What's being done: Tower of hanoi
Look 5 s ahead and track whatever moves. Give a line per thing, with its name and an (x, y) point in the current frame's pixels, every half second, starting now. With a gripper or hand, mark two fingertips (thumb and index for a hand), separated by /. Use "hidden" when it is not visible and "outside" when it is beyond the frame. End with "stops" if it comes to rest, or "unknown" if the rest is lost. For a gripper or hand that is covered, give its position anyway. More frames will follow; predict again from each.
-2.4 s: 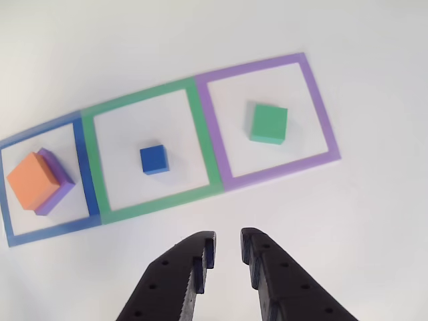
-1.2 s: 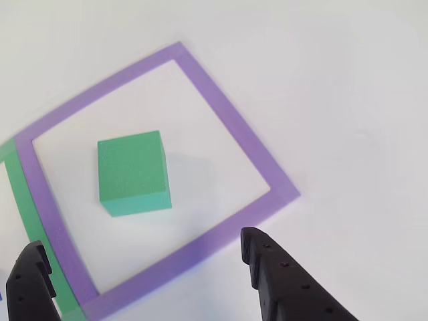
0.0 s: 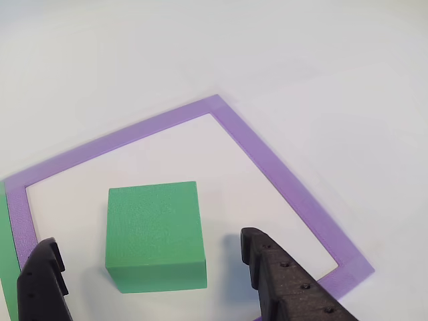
green block: (156, 238) (178, 241) (196, 244) (196, 244) (196, 244) (196, 244) (196, 244) (196, 244) (196, 244) (195, 248) (194, 252)
small blue cube: hidden hidden hidden hidden (191, 193) (236, 189) hidden hidden hidden hidden hidden
orange block: hidden hidden hidden hidden (64, 199) (103, 177) (144, 189) (168, 232) (192, 276) (196, 280) (195, 275)
purple block: hidden hidden hidden hidden (76, 200) (114, 180) (155, 194) (180, 240) (206, 285) (210, 292) (209, 288)
black robot gripper: (50, 240)/(246, 230) (100, 235)/(249, 230) (140, 230)/(251, 230) (140, 230)/(251, 230) (140, 230)/(251, 230) (140, 230)/(251, 230) (140, 230)/(251, 230) (140, 230)/(251, 230) (140, 230)/(251, 230) (120, 231)/(249, 230) (95, 233)/(248, 230)

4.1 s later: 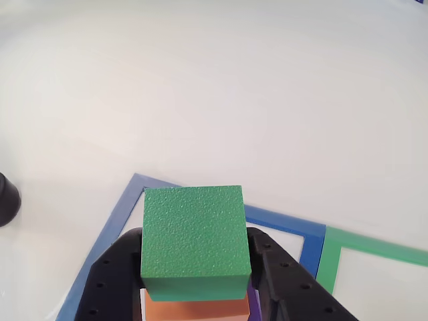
green block: (196, 244) (195, 248) (194, 253) (146, 214) (108, 183) hidden hidden hidden hidden hidden hidden
small blue cube: hidden hidden hidden hidden (276, 231) (234, 244) (192, 257) (161, 268) (172, 270) (177, 260) (199, 254)
orange block: (197, 284) (196, 279) (195, 274) (151, 226) (116, 188) hidden hidden hidden hidden hidden hidden
purple block: (211, 294) (210, 291) (209, 288) (163, 234) (119, 197) (77, 223) (35, 248) (1, 270) (0, 278) hidden hidden
black robot gripper: (140, 230)/(251, 230) (115, 232)/(249, 230) (90, 233)/(247, 230) (155, 233)/(247, 230) (198, 233)/(246, 230) (158, 234)/(246, 230) (117, 234)/(246, 230) (85, 234)/(246, 230) (85, 234)/(246, 230) (85, 234)/(246, 230) (136, 231)/(246, 230)

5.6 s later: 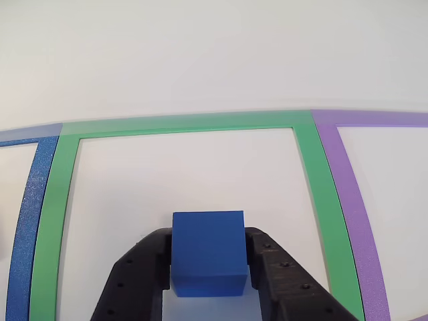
green block: hidden hidden (118, 157) (165, 146) hidden hidden (213, 282) (214, 280) (211, 282) (208, 289) (208, 281)
small blue cube: (209, 254) (209, 254) (209, 254) (209, 254) (209, 254) (209, 254) (209, 254) (209, 254) (206, 260) (204, 272) (203, 276)
orange block: hidden (3, 255) (118, 169) (168, 153) (191, 201) (205, 266) (211, 294) (211, 292) (208, 295) (206, 300) (207, 283)
purple block: hidden (15, 261) (128, 173) (177, 159) (198, 212) (211, 281) (217, 301) hidden hidden (215, 304) (214, 283)
black robot gripper: (168, 230)/(249, 230) (168, 230)/(249, 230) (168, 230)/(249, 230) (168, 230)/(249, 230) (168, 230)/(249, 230) (168, 230)/(249, 230) (168, 230)/(249, 230) (168, 230)/(249, 230) (133, 231)/(247, 230) (123, 232)/(246, 230) (179, 231)/(246, 230)

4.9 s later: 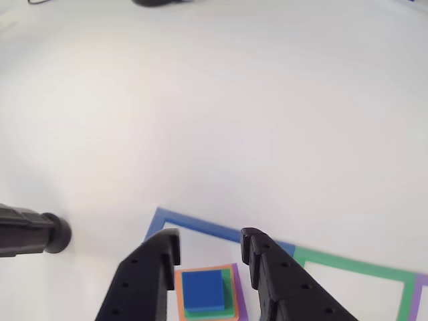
green block: (208, 294) (207, 193) (185, 130) (109, 121) (42, 204) (71, 255) (99, 305) (109, 320) (106, 316) stops
small blue cube: (203, 290) (203, 187) (176, 124) (84, 119) (7, 201) hidden hidden hidden hidden hidden hidden
orange block: (207, 296) (206, 197) (186, 135) (124, 125) (67, 200) (92, 244) (117, 288) (127, 307) (123, 298) (123, 298) hidden
purple block: (214, 296) (211, 201) (194, 139) (140, 126) (90, 193) (113, 232) (135, 270) (144, 288) (140, 280) stops
black robot gripper: (175, 231)/(246, 230) (211, 233)/(246, 230) stops

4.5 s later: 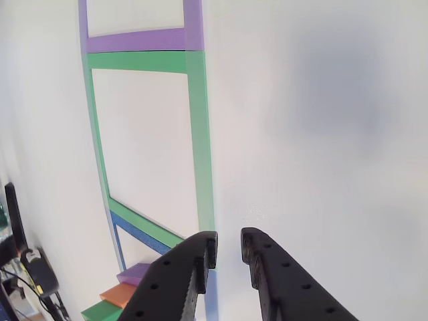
green block: (106, 316) (106, 316) (106, 316) (106, 316) (88, 308) (44, 182) (14, 11) (24, 9) (27, 8) stops
small blue cube: hidden hidden hidden hidden hidden (37, 310) hidden (4, 7) stops
orange block: (123, 298) hidden hidden hidden hidden (76, 178) (48, 10) (59, 9) (64, 9) stops
purple block: (140, 280) (140, 280) (140, 280) (140, 280) (133, 276) (108, 165) (90, 10) (98, 10) (102, 11) stops
human hand: outside outside outside (144, 300)/(97, 316) (139, 284)/(86, 307) (111, 158)/(74, 193) (78, 0)/(66, 37) (63, 0)/(49, 31) (37, 0)/(27, 25) outside outside

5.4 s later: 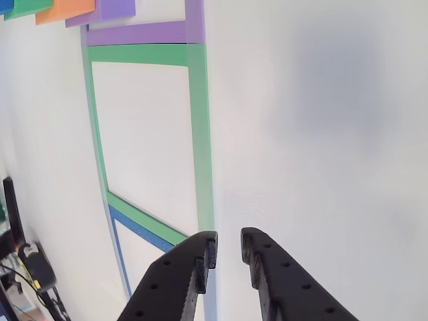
green block: (28, 3) hidden hidden hidden hidden hidden hidden hidden hidden (340, 96) (296, 109)
small blue cube: (5, 3) hidden hidden hidden hidden hidden hidden hidden hidden (337, 81) (296, 95)
orange block: (65, 4) hidden hidden hidden hidden hidden hidden hidden hidden (342, 110) (295, 123)
purple block: (102, 5) hidden hidden hidden hidden hidden hidden hidden hidden (343, 121) (294, 133)

